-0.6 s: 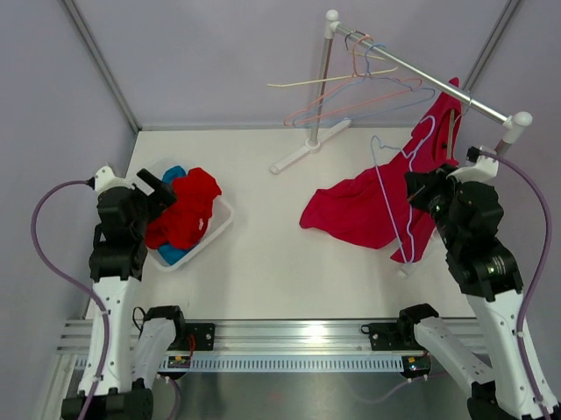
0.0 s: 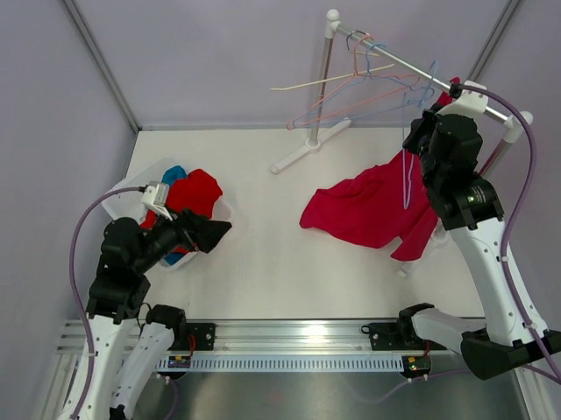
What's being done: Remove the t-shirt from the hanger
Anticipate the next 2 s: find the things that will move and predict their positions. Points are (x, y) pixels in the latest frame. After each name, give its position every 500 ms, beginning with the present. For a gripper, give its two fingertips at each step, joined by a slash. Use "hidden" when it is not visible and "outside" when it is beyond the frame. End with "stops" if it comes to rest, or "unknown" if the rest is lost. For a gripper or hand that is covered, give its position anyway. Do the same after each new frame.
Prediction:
light blue wire hanger: (415, 133) (402, 122) (392, 119) (377, 116) (390, 115)
robot's left gripper: (208, 216)/(230, 222) (235, 249)/(250, 266) stops
robot's right gripper: (417, 122)/(417, 122) (408, 108)/(408, 108) (400, 107)/(400, 107) (374, 105)/(406, 112) (377, 183)/(404, 186)

